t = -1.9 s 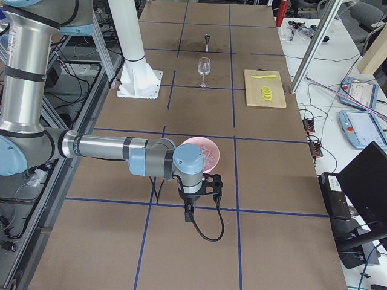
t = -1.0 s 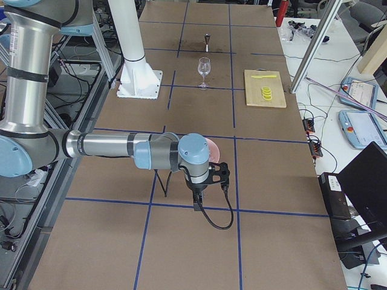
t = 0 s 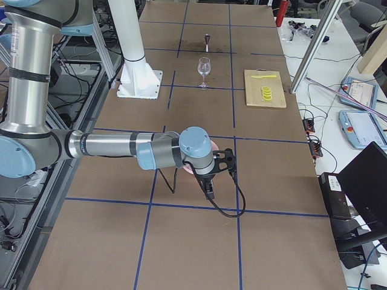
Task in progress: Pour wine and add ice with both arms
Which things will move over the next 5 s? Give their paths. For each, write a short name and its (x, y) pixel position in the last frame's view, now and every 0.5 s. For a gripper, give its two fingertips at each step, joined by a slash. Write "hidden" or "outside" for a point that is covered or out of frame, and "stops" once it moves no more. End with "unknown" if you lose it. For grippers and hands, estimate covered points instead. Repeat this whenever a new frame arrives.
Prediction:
robot's left gripper: outside outside/(229, 3) (227, 11)/(222, 16) (219, 24)/(215, 30) (213, 29)/(210, 36) (211, 33)/(207, 40) (211, 37)/(208, 44) (211, 42)/(208, 49) (209, 44)/(208, 49) (210, 43)/(209, 47) (210, 42)/(209, 46)

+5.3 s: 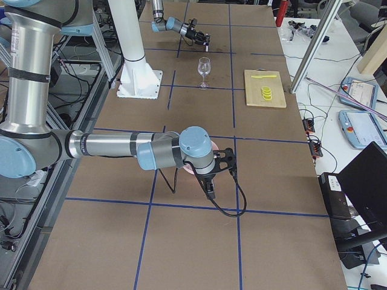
steel jigger: (207, 43) (207, 43) (207, 42) (207, 41) (208, 39) (208, 36) (207, 34) (207, 37) (207, 41) (207, 45) (207, 48)
robot's left gripper: (210, 42)/(209, 46) (210, 43)/(209, 46) (209, 44)/(208, 47) (209, 44)/(209, 45) (210, 41)/(209, 42) (210, 38)/(209, 39) (209, 35)/(208, 37) (209, 37)/(208, 39) (210, 41)/(208, 43) (210, 45)/(209, 47) (210, 49)/(209, 52)

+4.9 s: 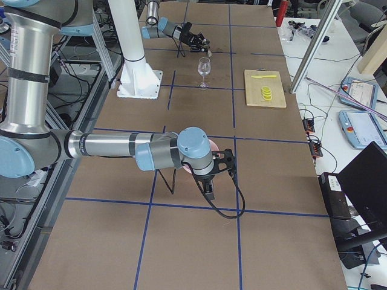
robot's left gripper: (210, 49)/(209, 51) (210, 51)/(208, 54) (209, 52)/(208, 55) (209, 52)/(208, 55) (209, 52)/(208, 55) (211, 51)/(210, 54) (213, 49)/(212, 53) (214, 49)/(213, 52) (215, 48)/(214, 51) (216, 45)/(215, 48) (216, 44)/(215, 47)

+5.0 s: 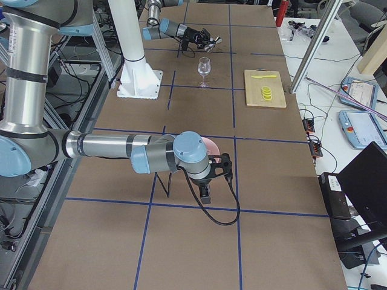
steel jigger: (213, 44) (214, 43) (215, 42) (215, 39) (213, 34) (211, 28) (209, 28) (207, 32) (205, 36) (205, 40) (204, 41)
robot's left gripper: (216, 44)/(215, 47) (216, 43)/(215, 46) (217, 42)/(216, 45) (220, 41)/(218, 45) (219, 35)/(218, 38) (215, 29)/(214, 32) (213, 30)/(212, 32) (212, 34)/(210, 35) (209, 38)/(208, 39) (207, 41)/(206, 42) (206, 44)/(205, 45)

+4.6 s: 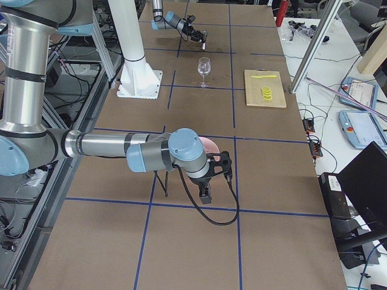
robot's left gripper: (206, 42)/(205, 43) (206, 44)/(205, 45) (205, 44)/(204, 46) (205, 44)/(204, 46) (206, 43)/(203, 46) (207, 36)/(203, 42) (208, 31)/(204, 36) (215, 23)/(210, 29) (235, 11)/(228, 19) outside/(245, 4) outside

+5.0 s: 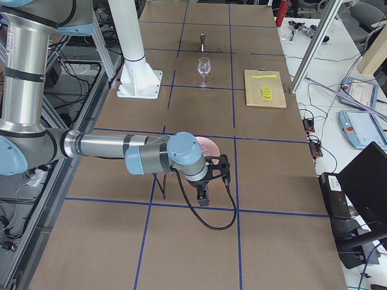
robot's right gripper: (204, 177)/(206, 200) (203, 178)/(204, 201) (203, 177)/(204, 200) (207, 164)/(208, 186) (209, 137)/(211, 157) (208, 137)/(209, 153) (203, 146)/(204, 160) (202, 147)/(202, 158) (199, 149)/(200, 158) (199, 153)/(199, 161) (199, 154)/(199, 158)

